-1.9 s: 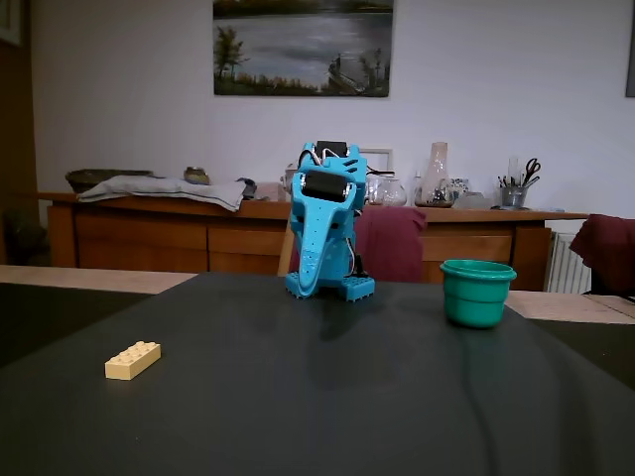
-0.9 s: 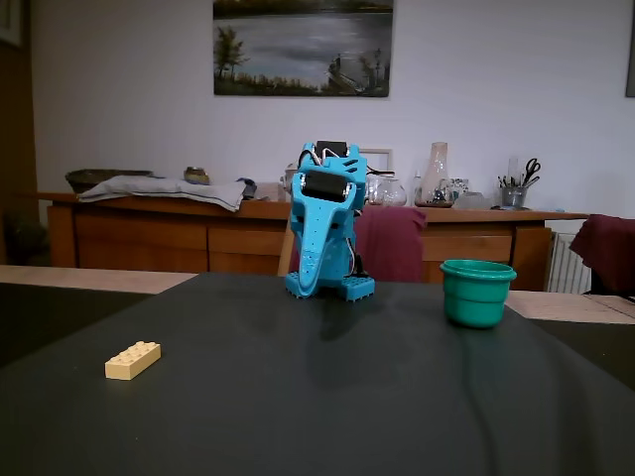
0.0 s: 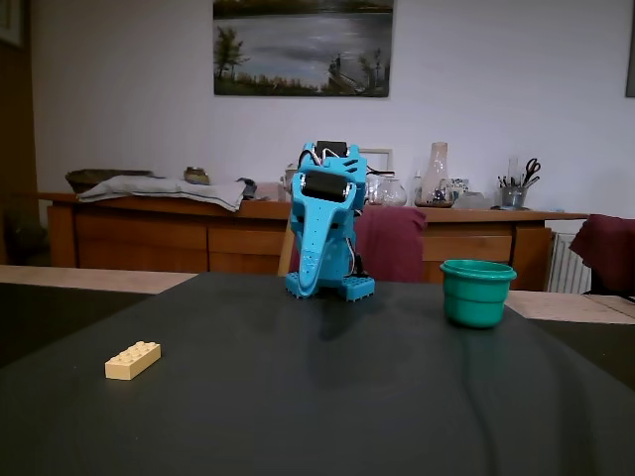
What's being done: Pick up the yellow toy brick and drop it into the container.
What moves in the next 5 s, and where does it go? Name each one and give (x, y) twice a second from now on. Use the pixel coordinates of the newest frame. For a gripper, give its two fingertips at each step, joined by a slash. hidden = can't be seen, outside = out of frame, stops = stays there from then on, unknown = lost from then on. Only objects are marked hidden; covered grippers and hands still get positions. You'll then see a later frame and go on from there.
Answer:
gripper: (306, 285)/(306, 285) (354, 224)/(354, 224) (280, 234)/(280, 234) (106, 276)/(106, 276) (84, 291)/(84, 291) (108, 312)/(110, 313) (107, 317)/(147, 332) (126, 333)/(172, 348) (93, 365)/(139, 383) (114, 351)/(157, 365) (118, 351)/(162, 365)

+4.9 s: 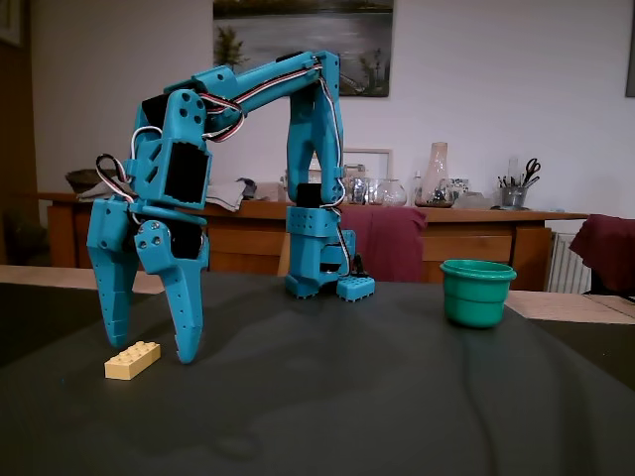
yellow toy brick: (133, 360) (133, 360) (133, 360) (129, 360) (126, 361) (166, 309) (258, 232) (373, 183) (445, 172) (463, 216) (481, 228)
gripper: (115, 349)/(157, 363) (105, 366)/(150, 381) (97, 372)/(141, 388) (93, 371)/(104, 375) (88, 374)/(97, 378) (131, 321)/(141, 324) (242, 239)/(254, 240) (424, 149)/(439, 147) (425, 190)/(435, 187) (456, 218)/(465, 217) (476, 233)/(485, 232)

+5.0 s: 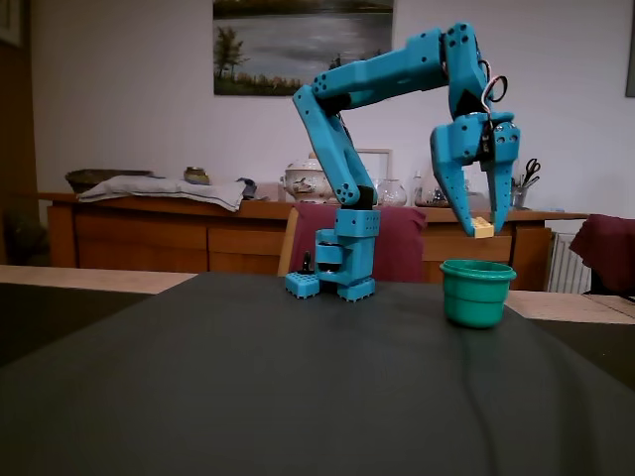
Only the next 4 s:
gripper: (476, 233)/(485, 232) (481, 233)/(493, 231) (477, 226)/(477, 226) (302, 50)/(302, 50) (294, 199)/(294, 199) (299, 283)/(299, 283) stops

